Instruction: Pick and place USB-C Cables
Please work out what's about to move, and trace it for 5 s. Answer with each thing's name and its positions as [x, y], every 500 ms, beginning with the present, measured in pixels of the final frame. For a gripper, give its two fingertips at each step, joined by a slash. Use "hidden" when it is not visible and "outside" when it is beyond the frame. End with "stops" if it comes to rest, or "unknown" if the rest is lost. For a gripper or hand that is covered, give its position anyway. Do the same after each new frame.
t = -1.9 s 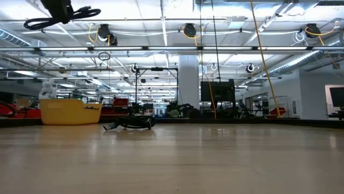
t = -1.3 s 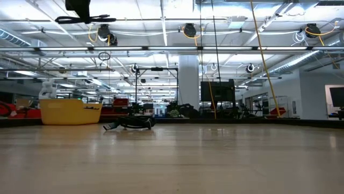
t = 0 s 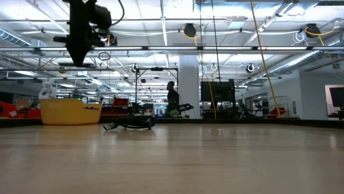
thin black bundled USB-C cable: [77, 65] [78, 86] [78, 95] hidden hidden hidden hidden hidden hidden hidden hidden
robot's left gripper: [78, 67]/[79, 67] [79, 88]/[80, 89] [81, 97]/[83, 97] [81, 102]/[82, 103] [81, 111]/[82, 111] [78, 111]/[83, 112] [68, 87]/[74, 88] [46, 73]/[51, 73] [85, 44]/[87, 40] [112, 8]/[110, 4] [114, 1]/outside

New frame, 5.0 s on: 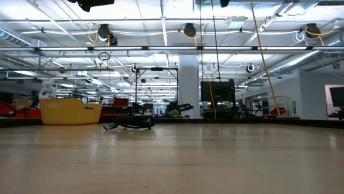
thick black coiled USB-C cable: [131, 123] [131, 123] [131, 123] [131, 123] [131, 123] [134, 123] [141, 123] [153, 111] [166, 56] [195, 2] [223, 8]
robot's left gripper: [114, 1]/outside [113, 1]/outside outside [106, 9]/[102, 4] [105, 10]/[102, 5] [105, 10]/[102, 5] [105, 10]/[102, 5] [105, 10]/[102, 5] [106, 9]/[103, 4] stops
robot's right gripper: outside [170, 3]/[170, 3] [152, 25]/[152, 25] [145, 85]/[145, 85] [138, 115]/[138, 115] [136, 128]/[139, 128] [142, 135]/[144, 133] [152, 121]/[153, 121] [164, 60]/[164, 61] outside outside

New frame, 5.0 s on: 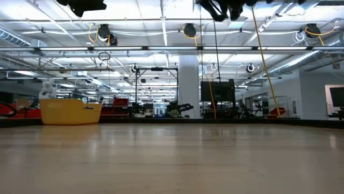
thick black coiled USB-C cable: [223, 8] [228, 5] [231, 3] [221, 1] hidden hidden hidden hidden hidden hidden hidden
robot's left gripper: [107, 7]/[104, 2] outside outside outside outside outside outside outside outside outside outside

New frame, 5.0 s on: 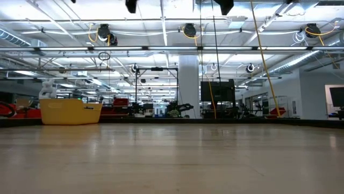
thick black coiled USB-C cable: hidden hidden hidden hidden hidden hidden [84, 32] [84, 55] [84, 77] [83, 93] [83, 98]
robot's left gripper: outside outside outside outside outside [90, 19]/[90, 18] [75, 38]/[76, 38] [79, 56]/[81, 56] [76, 84]/[78, 84] [77, 97]/[79, 97] [76, 101]/[78, 101]
robot's right gripper: outside outside outside [225, 2]/[225, 2] [227, 5]/[227, 5] [228, 6]/[228, 6] stops

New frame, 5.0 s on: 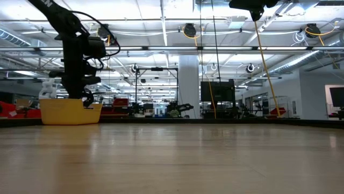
robot's left gripper: [76, 101]/[78, 101] [75, 104]/[77, 104] [73, 103]/[75, 103] [69, 102]/[75, 105] [72, 98]/[77, 101] [76, 98]/[78, 99] [92, 78]/[93, 78] [88, 54]/[88, 54] [89, 31]/[89, 31] outside outside
robot's right gripper: [228, 8]/[228, 8] [228, 8]/[228, 8] [228, 8]/[228, 8] [229, 10]/[229, 10] [229, 10]/[229, 10] [229, 10]/[229, 10] [229, 10]/[229, 10] [229, 10]/[229, 10] [233, 3]/[233, 3] outside outside

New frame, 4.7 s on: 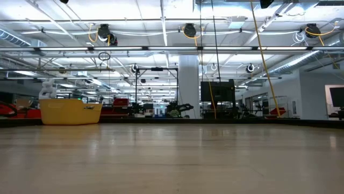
robot's left gripper: outside outside outside outside [85, 4]/[84, 3] [80, 19]/[79, 19] [75, 36]/[75, 35] [75, 41]/[75, 41] [76, 40]/[75, 39] stops
robot's right gripper: outside outside outside outside [247, 10]/[247, 10] [256, 36]/[256, 36] [263, 50]/[263, 50] [264, 54]/[264, 54] [263, 56]/[263, 56] [268, 53]/[268, 53] [274, 49]/[274, 49]

